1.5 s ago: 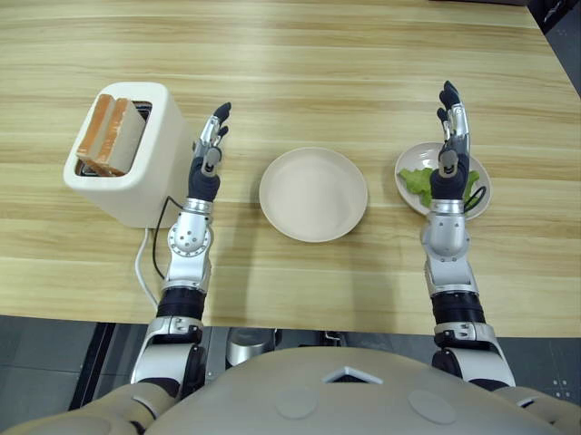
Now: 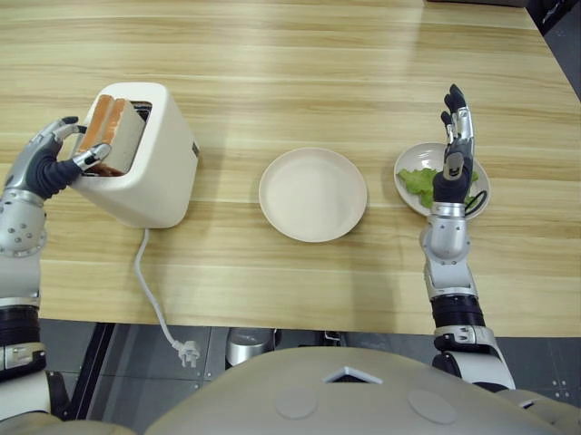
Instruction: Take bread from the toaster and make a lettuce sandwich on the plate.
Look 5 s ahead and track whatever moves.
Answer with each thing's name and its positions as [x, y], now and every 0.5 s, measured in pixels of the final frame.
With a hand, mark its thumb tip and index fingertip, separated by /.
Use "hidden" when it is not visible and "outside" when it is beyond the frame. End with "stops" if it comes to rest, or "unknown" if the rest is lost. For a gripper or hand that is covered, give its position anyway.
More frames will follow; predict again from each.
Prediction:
white bread slice: [102, 134] [114, 115] [126, 95] [120, 92] [113, 92] [116, 92] [123, 91] [128, 76] [156, 66] [252, 110] [311, 189]
white bread slice: [123, 138] [125, 138] [127, 138] [123, 138] [119, 138] [117, 138] [122, 139] [128, 136] [134, 134] stops
left robot hand: [108, 148]/[85, 130] [110, 88]/[93, 75] [111, 28]/[100, 20] [175, 82]/[161, 38] [222, 139]/[203, 59] [204, 146]/[178, 65] [160, 134]/[126, 83] [137, 99]/[119, 55] [145, 71]/[126, 21] [237, 113]/[225, 62] [302, 187]/[300, 150]
right robot hand: [456, 157]/[453, 85] [454, 155]/[451, 83] [452, 153]/[449, 81] [456, 149]/[451, 80] [454, 147]/[449, 80] [448, 148]/[443, 81] [447, 149]/[441, 81] [444, 150]/[439, 81] [443, 150]/[438, 82] [442, 150]/[435, 83] [445, 144]/[437, 81]

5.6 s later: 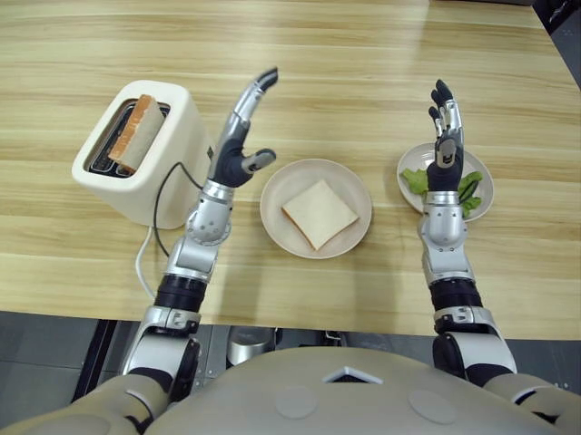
white bread slice: [137, 135] [137, 135] [137, 135] [137, 135] [137, 135] [137, 135] [137, 135] [137, 135] [195, 140] [252, 145] [310, 150]
green lettuce leaf: [439, 188] [439, 188] [442, 189] [421, 188] [358, 183] [321, 215] [322, 213] stops
small glossy dish: [443, 181] [443, 181] [449, 180] [455, 179] [448, 179] stops
left robot hand: [273, 155]/[276, 76] [229, 167]/[222, 51] [198, 160]/[185, 37] [184, 158]/[170, 25] [167, 150]/[149, 16] [156, 145]/[137, 13] [149, 145]/[118, 52] [143, 144]/[100, 92] [191, 145]/[159, 105] [239, 146]/[218, 118] [288, 147]/[277, 131]
right robot hand: [448, 143]/[439, 81] [433, 165]/[450, 119] [435, 198]/[448, 168] [416, 196]/[416, 176] [351, 188]/[344, 169] [310, 218]/[304, 199] [310, 217]/[301, 183] [309, 217]/[299, 167] [335, 193]/[333, 140] [361, 170]/[368, 114] [388, 147]/[402, 87]

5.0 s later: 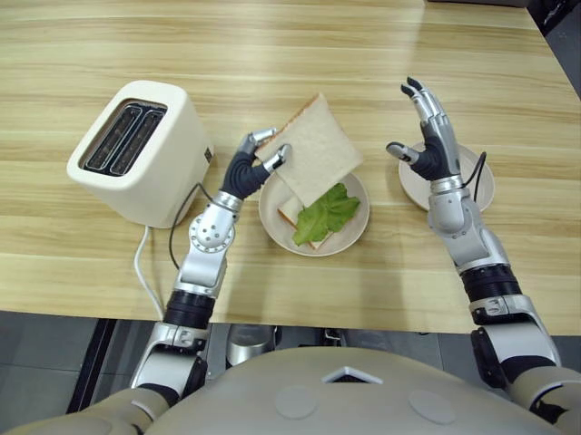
white bread slice: [317, 215] [317, 215] [319, 215] [319, 215] [320, 215] [320, 216] [322, 215] [325, 214] [321, 205] [314, 162] [315, 137]
white bread slice: [310, 150] [304, 193] [309, 199] [315, 198] [316, 201] [317, 202] [320, 201] [324, 199] [320, 191] [310, 149] [311, 123]
green lettuce leaf: [326, 213] [327, 213] [331, 211] [331, 211] [331, 211] [331, 211] [334, 211] [338, 210] [334, 202] [326, 160] [327, 135]
large beige plate: [315, 208] [315, 208] [315, 208] [315, 208] [315, 208] [315, 208] [317, 208] [320, 209] [315, 200] [307, 159] [309, 133]
left robot hand: [288, 147]/[277, 131] [287, 187]/[280, 174] [294, 192]/[286, 179] [300, 191]/[292, 179] [301, 194]/[294, 182] [297, 192]/[288, 183] [291, 225]/[288, 218] [287, 283]/[294, 277] [296, 284]/[301, 280] [303, 224]/[305, 215] [271, 176]/[280, 145]
right robot hand: [388, 147]/[402, 87] [391, 146]/[405, 85] [368, 170]/[375, 99] [358, 192]/[355, 120] [341, 245]/[321, 184] [332, 269]/[305, 217] [338, 258]/[319, 222] [350, 245]/[342, 231] [329, 278]/[321, 273] [314, 221]/[308, 212] [343, 195]/[347, 135]

